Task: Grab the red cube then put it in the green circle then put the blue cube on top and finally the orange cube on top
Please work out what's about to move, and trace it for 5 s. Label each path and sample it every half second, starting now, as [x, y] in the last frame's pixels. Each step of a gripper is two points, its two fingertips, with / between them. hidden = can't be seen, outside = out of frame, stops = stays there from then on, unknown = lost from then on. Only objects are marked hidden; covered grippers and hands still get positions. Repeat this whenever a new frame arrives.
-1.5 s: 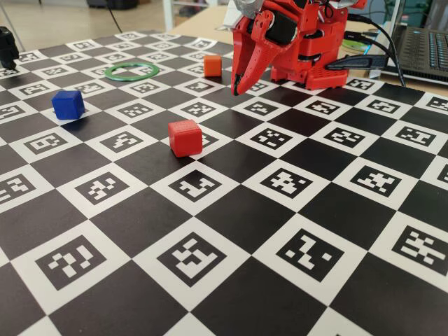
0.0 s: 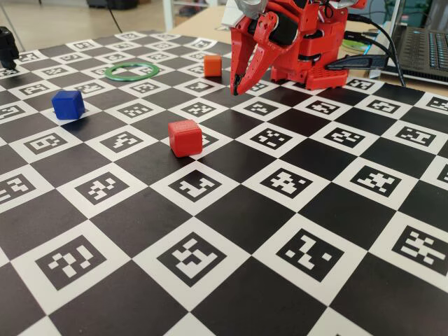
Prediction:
red gripper: [238, 94]/[233, 94] [238, 94]/[233, 94] [238, 94]/[233, 94] [241, 90]/[237, 90] [244, 86]/[240, 86] [229, 80]/[238, 79] [185, 70]/[228, 67] [141, 59]/[218, 54] [132, 109]/[212, 98] [133, 152]/[209, 134] [127, 150]/[209, 139]

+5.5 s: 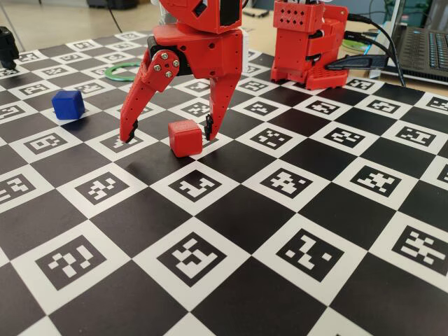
red cube: [186, 138] [186, 138] [180, 120] [164, 74] [141, 20] [137, 7] [139, 23] [135, 42] [135, 58] [132, 63] [132, 63]
red gripper: [125, 143]/[209, 141] [142, 146]/[206, 143] [160, 132]/[198, 125] [143, 88]/[182, 80] [123, 30]/[156, 24] [122, 16]/[149, 10] [126, 32]/[148, 27] [122, 51]/[144, 46] [123, 66]/[144, 61] [117, 71]/[142, 66] [106, 61]/[141, 56]

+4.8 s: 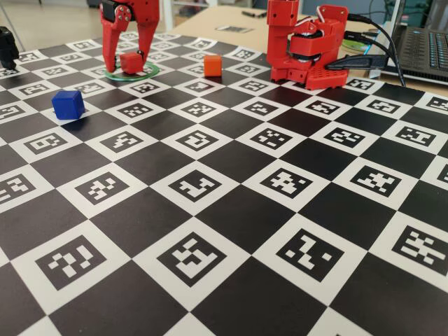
red gripper: [111, 72]/[141, 66] [98, 43]/[140, 40] outside outside outside [25, 62]/[105, 60] [24, 107]/[101, 97] [20, 112]/[98, 106] [13, 107]/[92, 108] [15, 102]/[90, 109] [18, 102]/[88, 110]

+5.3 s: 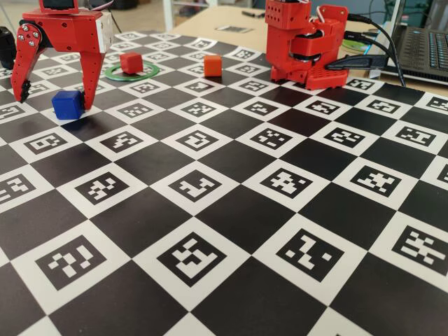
blue cube: [69, 105] [70, 105] [70, 76] [87, 20] [118, 0] [132, 1] [136, 16] [129, 30] [128, 37] [128, 41] [128, 44]
red gripper: [20, 102]/[87, 110] [53, 110]/[87, 110] [52, 82]/[88, 82] [50, 39]/[89, 39] outside [119, 4]/[141, 0] [124, 24]/[146, 19] [117, 38]/[140, 33] [115, 45]/[139, 40] [115, 48]/[139, 43] [115, 51]/[139, 45]

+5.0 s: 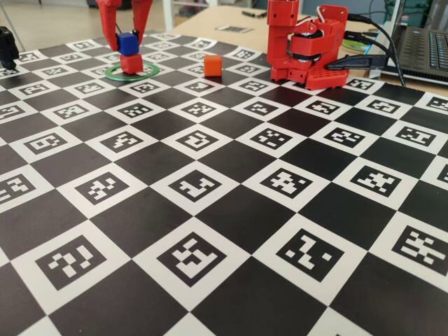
red gripper: [115, 51]/[139, 45] [117, 52]/[141, 47] [102, 55]/[141, 48] [103, 11]/[155, 10] outside [171, 39]/[211, 36] [185, 63]/[218, 57] [186, 70]/[218, 61] [193, 71]/[215, 61] [201, 73]/[213, 62] [209, 76]/[214, 63]

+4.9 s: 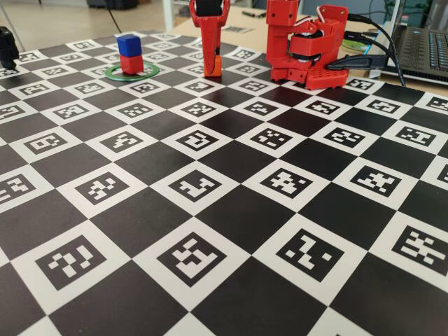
orange cube: [213, 66] [213, 66] [207, 58] [181, 29] [155, 5] hidden hidden [129, 13] [128, 18] [127, 22] [130, 25]
red gripper: [209, 76]/[214, 62] [209, 76]/[214, 64] [203, 63]/[209, 57] [175, 34]/[185, 28] [146, 9]/[161, 3] outside outside [117, 16]/[139, 11] [116, 22]/[139, 17] [114, 26]/[138, 20] [117, 29]/[140, 24]

